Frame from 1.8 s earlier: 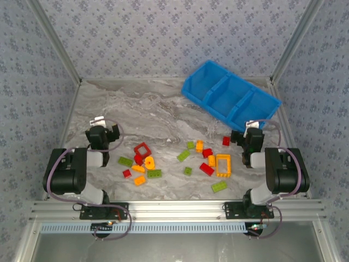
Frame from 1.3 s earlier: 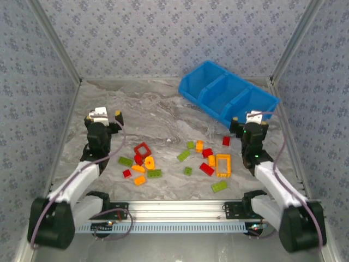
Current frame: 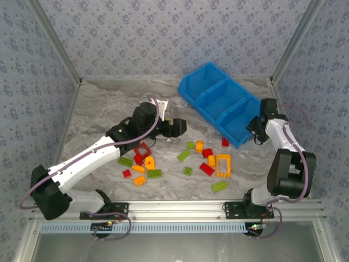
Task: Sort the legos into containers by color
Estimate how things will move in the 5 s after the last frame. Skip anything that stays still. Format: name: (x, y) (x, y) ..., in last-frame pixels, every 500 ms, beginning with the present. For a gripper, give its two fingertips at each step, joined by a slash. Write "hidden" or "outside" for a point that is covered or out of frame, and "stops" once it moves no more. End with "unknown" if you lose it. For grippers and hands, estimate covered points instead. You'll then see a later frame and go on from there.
blue three-compartment bin: (221, 104) (217, 102) (201, 102) (176, 108) stops
yellow window frame lego: (223, 165) (223, 165) (223, 165) (223, 165) (223, 165) (223, 165) (223, 165) (222, 155) (214, 114) (205, 106) (201, 106)
robot's left gripper: (171, 122)/(186, 124) (183, 125)/(197, 129) (177, 126)/(192, 129) (154, 127)/(170, 127) (159, 135)/(175, 136) (173, 158)/(188, 162) (183, 165)/(197, 170) (182, 163)/(197, 168) (174, 128)/(191, 130) (174, 119)/(192, 120) (173, 119)/(192, 120)
robot's right gripper: (251, 129)/(257, 135) (255, 127)/(257, 129) (244, 106)/(246, 107) (218, 108)/(220, 108) (227, 108)/(236, 110) (231, 158)/(237, 160) (229, 164)/(233, 165) (230, 164)/(230, 164) (221, 108)/(222, 108) (210, 101)/(210, 101) (206, 107)/(207, 107)

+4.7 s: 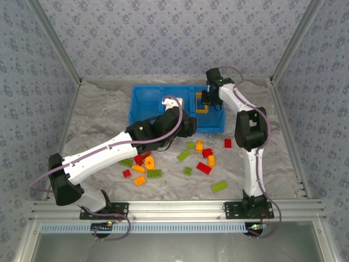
red window frame lego: (142, 150) (142, 150) (142, 150) (142, 150) (143, 150) (143, 150) (144, 144) (144, 108) stops
robot's left gripper: (173, 119)/(192, 120) (172, 120)/(191, 121) (145, 130)/(161, 127) (140, 147)/(149, 143) (144, 147)/(151, 144) (146, 148)/(148, 147) (148, 144)/(149, 144) (148, 106)/(149, 106) (150, 102)/(151, 102) (149, 105)/(150, 105) (147, 105)/(148, 105)
robot's right gripper: (208, 103)/(208, 103) (205, 106)/(208, 106) (210, 90)/(216, 90) (178, 163)/(184, 158) (175, 164)/(181, 158) (175, 163)/(181, 158) (176, 160)/(182, 155) (170, 131)/(178, 127) (162, 123)/(171, 120) (163, 120)/(172, 118) (155, 124)/(164, 121)

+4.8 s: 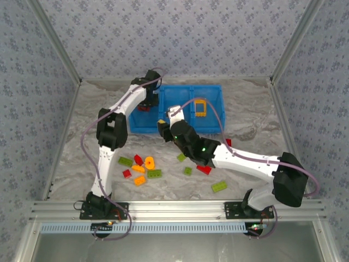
long green lego brick: (219, 187) (219, 187) (219, 187) (219, 187) (218, 186) (217, 186) hidden hidden hidden (182, 112) (182, 112)
robot's left gripper: (148, 104)/(149, 104) (145, 105)/(149, 105) (143, 98)/(151, 98) (170, 139)/(181, 147) (169, 168)/(178, 178) (169, 166)/(179, 175) (144, 127)/(159, 130) (137, 114)/(150, 110) (138, 119)/(151, 115) (130, 129)/(144, 125) (128, 162)/(140, 154)
robot's right gripper: (161, 121)/(170, 118) (148, 128)/(157, 124) (174, 129)/(183, 127) (215, 172)/(224, 179) (217, 179)/(224, 189) (217, 180)/(220, 185) (183, 124)/(189, 126) (178, 100)/(183, 101) (178, 105)/(186, 105) (168, 84)/(179, 83) (159, 160)/(167, 150)

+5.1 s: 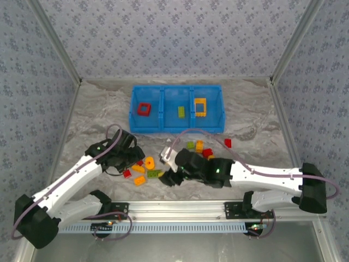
red sloped lego brick: (139, 160) (139, 160) (139, 156) (144, 131) (150, 110) (153, 112) (155, 114) stops
robot's left gripper: (128, 165)/(140, 156) (134, 161)/(144, 154) (135, 160)/(139, 158) (139, 127)/(142, 125) (148, 107)/(151, 106) (150, 107)/(154, 106) (143, 107)/(153, 103) (165, 127)/(177, 129) (166, 159)/(177, 165) (165, 158)/(177, 164) (171, 150)/(184, 156)
robot's right gripper: (160, 174)/(167, 163) (153, 179)/(159, 168) (152, 177)/(159, 166) (160, 154)/(169, 146) (162, 138)/(173, 132) (157, 134)/(168, 129) (169, 133)/(180, 131) (209, 154)/(220, 155) (207, 158)/(218, 160) (208, 161)/(216, 162) (214, 151)/(220, 152)

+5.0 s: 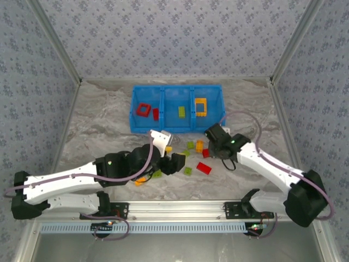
long green lego brick: hidden hidden hidden hidden (125, 162) (125, 162) (125, 162) (136, 144) (160, 118) (172, 115) (173, 118)
robot's left gripper: (171, 149)/(184, 155) (174, 132)/(188, 136) (168, 131)/(183, 135) (162, 133)/(177, 135) (120, 159)/(132, 150) (118, 169)/(126, 158) (122, 165)/(127, 158) (125, 147)/(129, 142) (162, 114)/(168, 112) (172, 111)/(177, 110) (169, 115)/(179, 114)
robot's right gripper: (214, 150)/(220, 151) (209, 108)/(215, 109) (208, 107)/(216, 108) (208, 92)/(217, 92) (167, 155)/(175, 146) (157, 177)/(162, 166) (154, 179)/(160, 168) (159, 162)/(168, 152) (178, 136)/(190, 130) (190, 130)/(202, 126) (194, 133)/(206, 130)

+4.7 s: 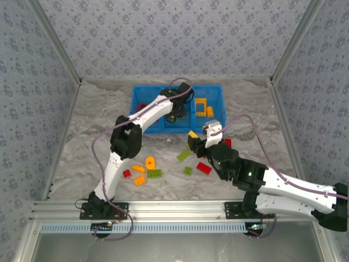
yellow striped lego brick: hidden hidden hidden hidden (200, 146) (200, 146) hidden hidden hidden (214, 107) (214, 107)
robot's left gripper: (170, 114)/(176, 114) (169, 115)/(180, 114) (173, 103)/(187, 101) (162, 144)/(175, 147) (159, 143)/(172, 146) (160, 144)/(172, 147) (162, 143)/(175, 146) (174, 131)/(188, 135) (176, 130)/(190, 134) (160, 136)/(174, 137) (119, 172)/(132, 167)
robot's right gripper: (191, 132)/(203, 128) (197, 134)/(209, 131) (208, 137)/(218, 139) (199, 141)/(209, 143) (196, 141)/(206, 143) (198, 143)/(204, 144) (205, 127)/(209, 128) (213, 102)/(218, 102) (209, 102)/(216, 101) (206, 91)/(215, 90) (164, 151)/(173, 142)

